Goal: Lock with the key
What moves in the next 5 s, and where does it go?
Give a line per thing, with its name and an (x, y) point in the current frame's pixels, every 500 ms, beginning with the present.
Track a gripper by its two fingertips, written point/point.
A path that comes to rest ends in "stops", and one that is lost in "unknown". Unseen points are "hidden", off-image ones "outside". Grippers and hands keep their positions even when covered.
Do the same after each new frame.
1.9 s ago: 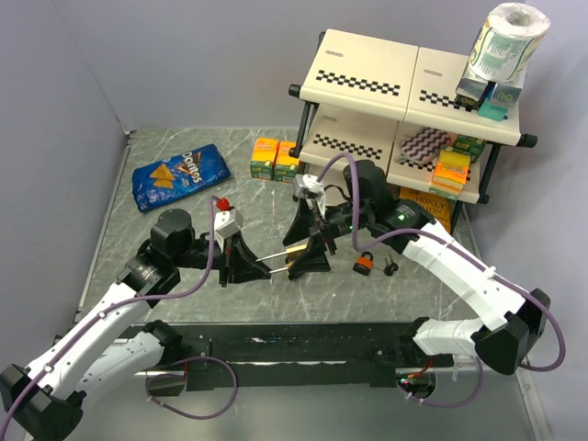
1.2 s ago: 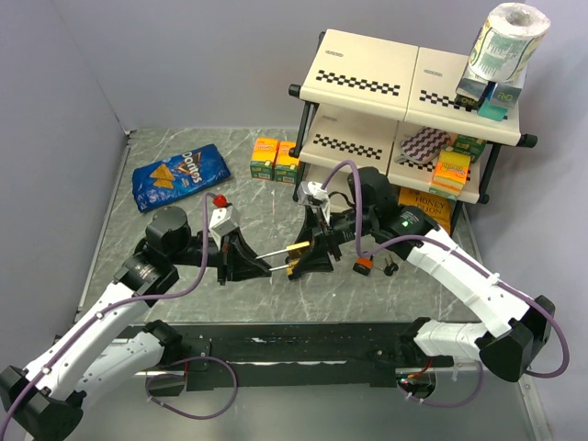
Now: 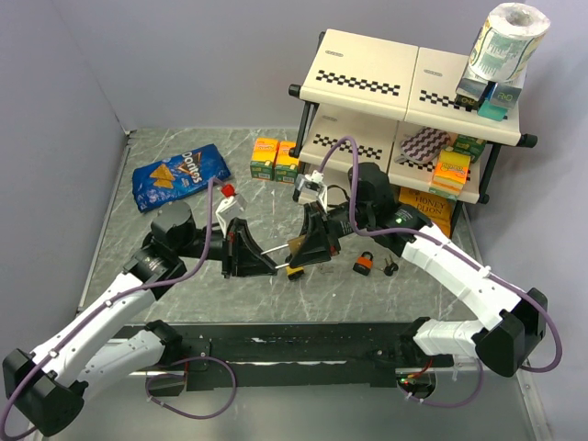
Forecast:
robot's right gripper: (287, 265)/(285, 261) (287, 267)/(286, 263) (287, 266)/(285, 263) (286, 265)/(285, 262) (287, 268)/(286, 264) (293, 270)/(290, 245) (299, 266)/(296, 250) (297, 261)/(295, 255) (294, 260)/(293, 256) (290, 260)/(290, 256) (287, 259)/(287, 255)

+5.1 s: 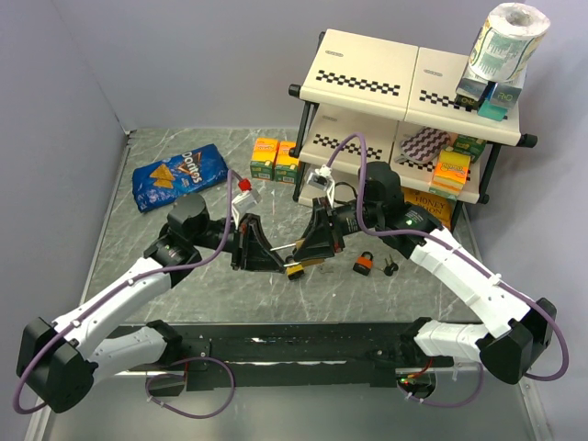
brass long-shackle padlock: (297, 255) (296, 255) (295, 254) (291, 253) (287, 250) (284, 239) (280, 230) stops
robot's left gripper: (289, 268)/(289, 268) (290, 269)/(290, 269) (285, 266)/(285, 266) (274, 266)/(274, 267) (276, 266)/(276, 267) (274, 247)/(274, 253) (261, 227)/(263, 247) (266, 232)/(266, 234) (269, 236)/(269, 243) (272, 242)/(272, 243) (272, 238)/(272, 239)
robot's right gripper: (287, 258)/(287, 255) (287, 259)/(287, 255) (289, 262)/(287, 251) (299, 268)/(297, 247) (294, 264)/(292, 254) (291, 257)/(290, 251) (286, 244)/(285, 240) (284, 245)/(283, 242) (283, 246)/(283, 243) (282, 247)/(282, 243) (285, 253)/(282, 240)

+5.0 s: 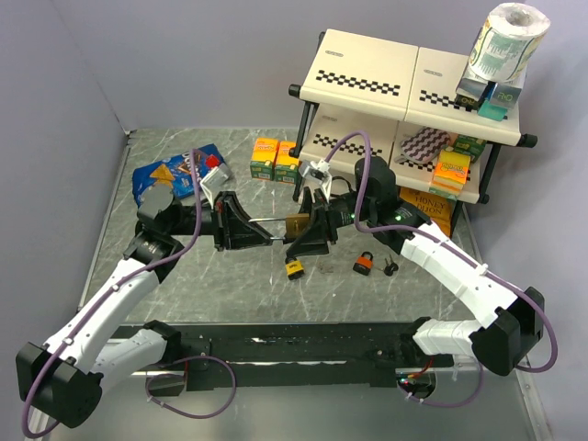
robot's left gripper: (272, 238)/(272, 239) (274, 237)/(274, 237) (278, 239)/(278, 239) (282, 240)/(282, 240) (285, 238)/(285, 238) (287, 238)/(287, 239) (287, 241)/(287, 241) (286, 244)/(286, 245) (283, 244)/(283, 245) (284, 239)/(284, 240) (289, 237)/(289, 238)
robot's right gripper: (285, 253)/(282, 240) (284, 249)/(283, 245) (285, 252)/(284, 248) (285, 253)/(283, 249) (285, 251)/(283, 246) (285, 252)/(283, 247) (285, 253)/(283, 248) (287, 257)/(285, 252) (291, 255)/(289, 250) (289, 249)/(288, 245) (286, 247)/(285, 243)

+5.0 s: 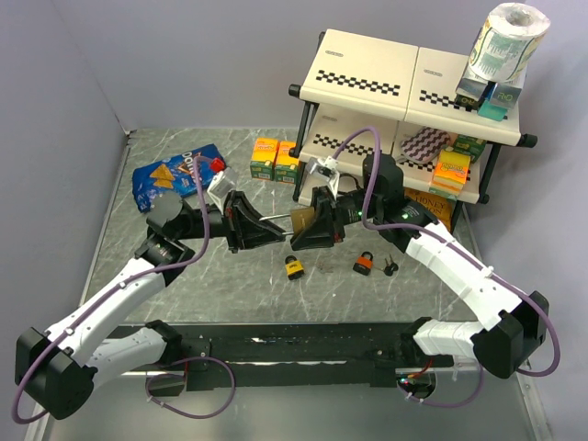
brass long-shackle padlock: (288, 223) (288, 230) (288, 247) (287, 244) (287, 243) (289, 245) (284, 241) (275, 237) (268, 243) (268, 244) (254, 229)
small silver keys: hidden hidden hidden hidden hidden hidden hidden hidden (297, 244) (296, 247) (313, 245)
robot's left gripper: (289, 237)/(289, 238) (285, 244)/(285, 244) (280, 256)/(280, 256) (278, 248)/(277, 259) (273, 254)/(273, 255) (280, 257)/(280, 258) (289, 262)/(289, 263) (262, 247)/(262, 247) (257, 253)/(257, 254) (257, 253)/(257, 254) (245, 240)/(245, 240)
robot's right gripper: (286, 247)/(285, 243) (290, 253)/(286, 243) (295, 261)/(292, 249) (294, 256)/(294, 251) (295, 256)/(294, 252) (293, 257)/(292, 253) (291, 262)/(291, 259) (296, 254)/(295, 237) (301, 250)/(300, 236) (296, 245)/(296, 245) (316, 243)/(316, 243)

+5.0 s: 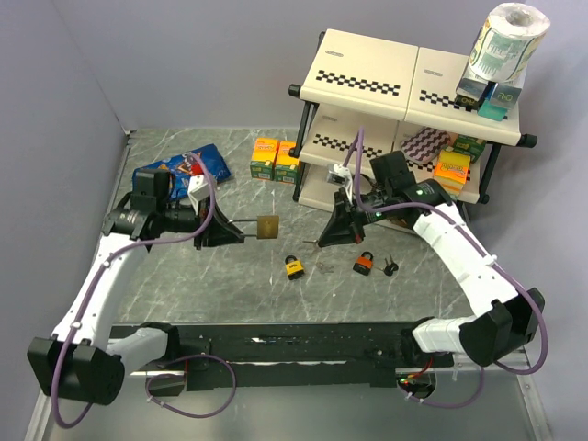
brass long-shackle padlock: (254, 228) (229, 206) (222, 209) (223, 214) (225, 227) (235, 243) (243, 234) (248, 205) (225, 199) (214, 212) (211, 214)
small silver keys: (313, 244) (275, 256) (259, 272) (255, 273) stops
robot's left gripper: (244, 238)/(244, 238) (223, 220)/(224, 220) (217, 223)/(217, 223) (217, 224)/(217, 225) (216, 238)/(216, 238) (228, 257)/(228, 257) (231, 248)/(231, 252) (202, 211)/(220, 210) (207, 214)/(219, 198) (204, 214)/(215, 195) (211, 215)/(216, 202)
robot's right gripper: (318, 243)/(318, 243) (281, 251)/(281, 251) (260, 265)/(260, 265) (256, 269)/(262, 265) (261, 249)/(268, 233) (259, 262)/(256, 239) (252, 255)/(251, 250) (256, 221)/(258, 218) (233, 216)/(237, 213) (224, 225)/(228, 222) (220, 228)/(225, 224)

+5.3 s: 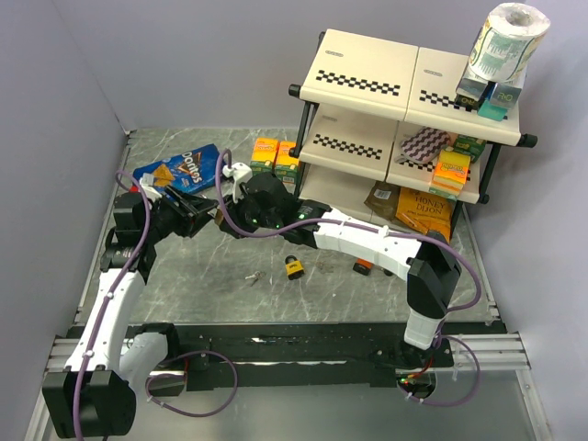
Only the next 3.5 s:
brass long-shackle padlock: (211, 213) (210, 217) (219, 243) (236, 259) (229, 265) (233, 269) stops
robot's left gripper: (212, 213)/(217, 202) (212, 218)/(217, 207) (211, 242)/(224, 234) (227, 255)/(242, 253) (224, 261)/(238, 260) (216, 262)/(245, 261) (202, 191)/(231, 188) (199, 201)/(227, 203)
robot's right gripper: (221, 227)/(225, 224) (212, 233)/(227, 220) (245, 251)/(262, 229) (285, 244)/(303, 224) (287, 242)/(306, 223) (288, 243)/(306, 223) (311, 216)/(332, 196) (358, 221)/(385, 211)

